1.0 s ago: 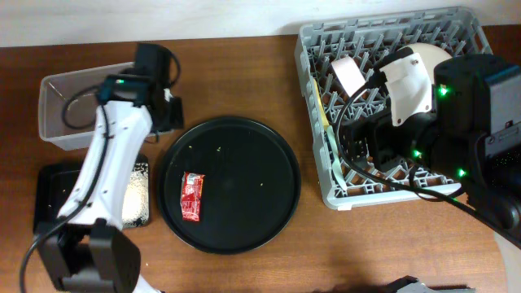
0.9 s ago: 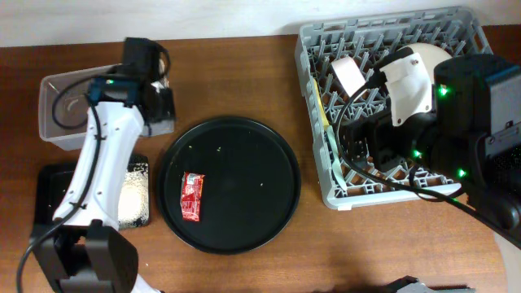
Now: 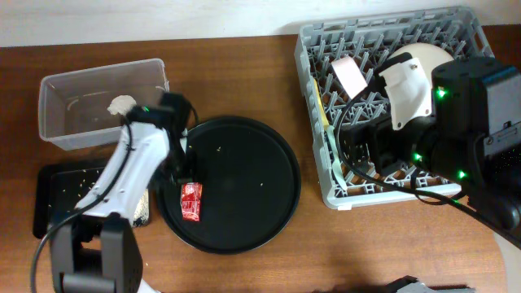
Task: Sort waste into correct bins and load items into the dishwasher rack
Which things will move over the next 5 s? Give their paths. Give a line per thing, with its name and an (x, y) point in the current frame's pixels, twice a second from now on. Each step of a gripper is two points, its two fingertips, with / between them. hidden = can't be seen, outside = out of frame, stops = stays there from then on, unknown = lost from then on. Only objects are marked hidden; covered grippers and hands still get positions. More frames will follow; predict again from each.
red snack wrapper: (192, 196) (191, 198) (191, 201) (184, 177) (146, 128) (146, 104) (159, 103) stops
robot's left gripper: (159, 187)/(200, 183) (172, 206)/(201, 201) (174, 200)/(201, 196) (184, 180)/(184, 180) (131, 80)/(131, 80) (92, 92)/(135, 82) (65, 97)/(121, 82) stops
robot's right gripper: (336, 134)/(385, 110) (336, 135)/(386, 111) (336, 135)/(386, 111) (336, 135)/(386, 111) (336, 135)/(386, 111) (336, 136)/(386, 112) (348, 138)/(400, 111) (335, 145)/(383, 118) (355, 120)/(410, 79) (345, 183)/(386, 160) (347, 186)/(388, 170)

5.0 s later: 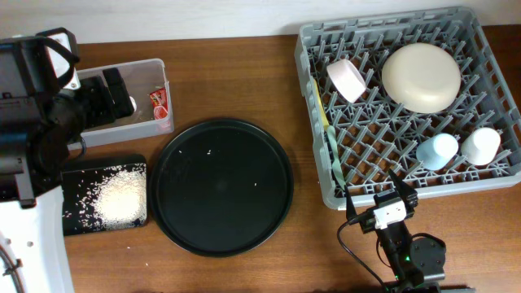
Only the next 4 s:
robot's left gripper: (66, 98)/(122, 83) (66, 98)/(122, 83) (57, 92)/(114, 76) (106, 162)/(155, 156) (127, 187)/(172, 185) stops

